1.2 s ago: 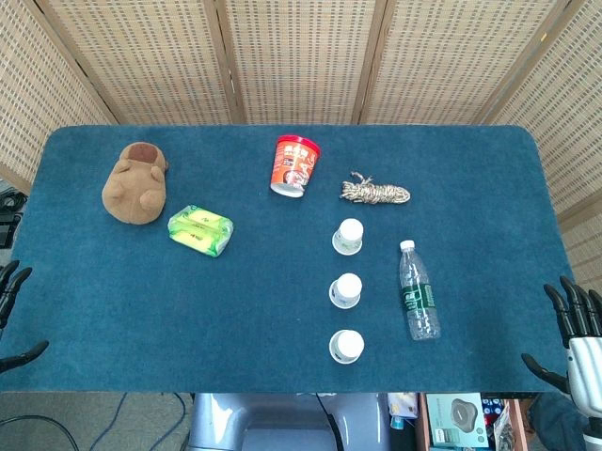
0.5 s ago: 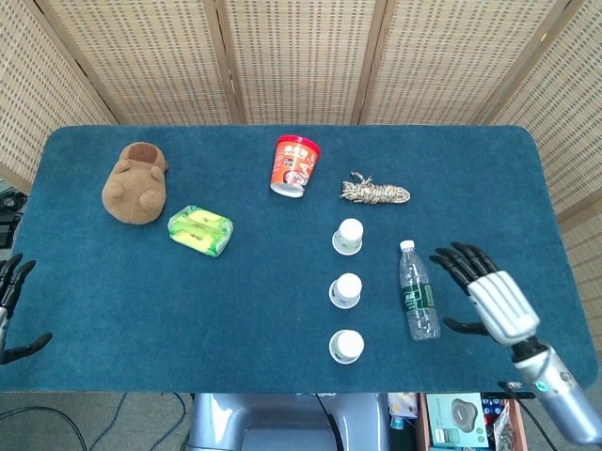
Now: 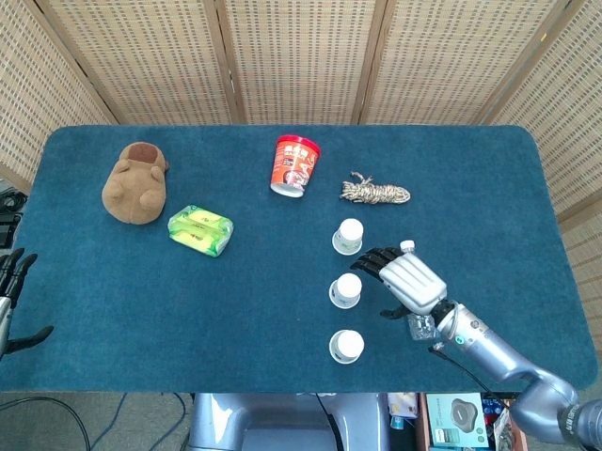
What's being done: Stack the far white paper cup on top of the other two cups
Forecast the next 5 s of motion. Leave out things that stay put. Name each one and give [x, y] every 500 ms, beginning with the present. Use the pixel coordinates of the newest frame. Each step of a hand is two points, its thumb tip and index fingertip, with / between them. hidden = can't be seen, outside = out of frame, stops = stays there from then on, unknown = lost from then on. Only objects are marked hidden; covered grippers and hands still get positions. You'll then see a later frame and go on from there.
white paper cup: [348, 237] [348, 237] [348, 237] [348, 237] [348, 237] [348, 237] [348, 237] [348, 237] [348, 237] [345, 237] [342, 249]
white paper cup: [345, 291] [345, 291] [344, 293] [343, 307] [345, 311] stops
right robot hand: [381, 313]/[351, 268] [366, 309]/[335, 270] [351, 304]/[332, 280] [348, 317]/[329, 296] [351, 326]/[321, 294] [363, 299]/[331, 251] [369, 266]/[342, 206] [353, 249]/[338, 196] [355, 246]/[345, 210] [349, 244]/[342, 218] [349, 259]/[340, 231]

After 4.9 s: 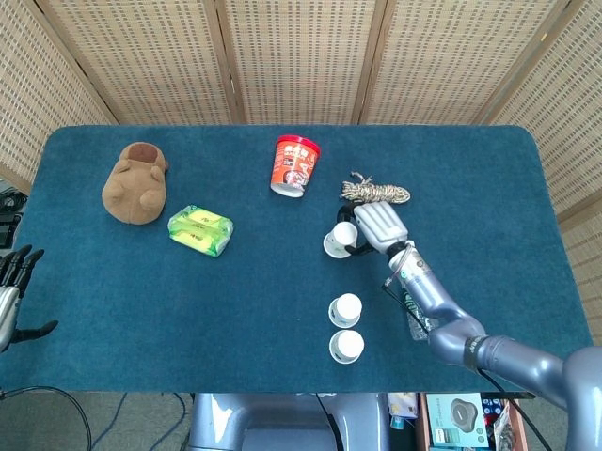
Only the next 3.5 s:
white paper cup: [340, 240] [350, 289] [352, 319] [350, 323] stops
left robot hand: [57, 322]/[43, 250] [61, 326]/[50, 254] [64, 328]/[53, 255] [65, 329]/[55, 256] [65, 329]/[56, 256] [66, 330]/[57, 257] [64, 331]/[54, 257] [58, 331]/[43, 257]
right robot hand: [346, 248]/[339, 221] [361, 301]/[345, 271] [364, 332]/[345, 303] [362, 337]/[342, 308] [363, 339]/[342, 312] [363, 338]/[336, 308] [380, 345]/[344, 298] [434, 344]/[414, 279]

